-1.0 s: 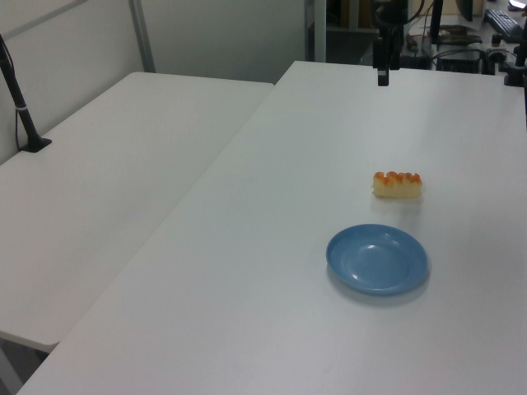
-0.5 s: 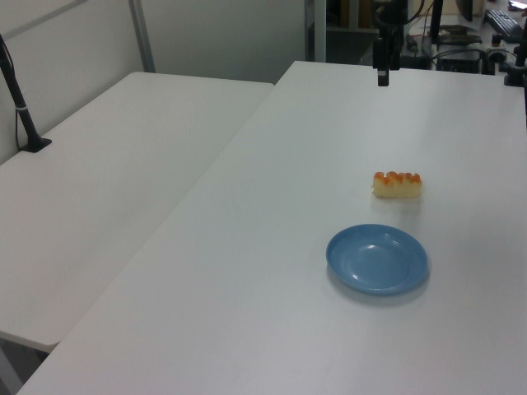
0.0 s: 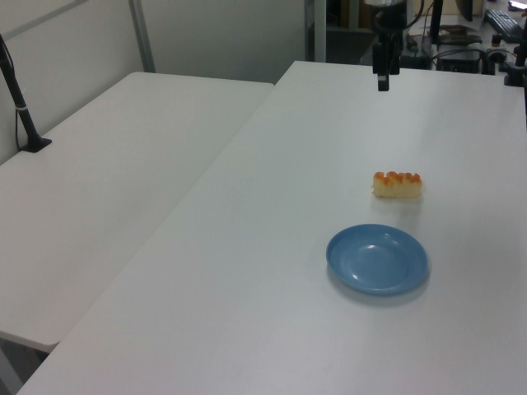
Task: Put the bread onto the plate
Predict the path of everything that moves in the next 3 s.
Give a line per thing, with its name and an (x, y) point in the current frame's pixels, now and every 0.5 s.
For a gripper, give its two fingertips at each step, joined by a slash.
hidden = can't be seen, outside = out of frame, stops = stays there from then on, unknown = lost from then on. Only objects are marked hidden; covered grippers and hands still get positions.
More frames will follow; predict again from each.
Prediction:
yellow bread with orange top: (397, 185) (397, 185) (397, 185) (393, 183) (379, 174) (372, 217) (366, 251)
gripper: (395, 76)/(384, 91) (387, 117)/(379, 136) (394, 166)/(392, 188) (396, 182)/(395, 191) (377, 167)/(376, 173) (372, 210)/(370, 220) (366, 243)/(360, 266)

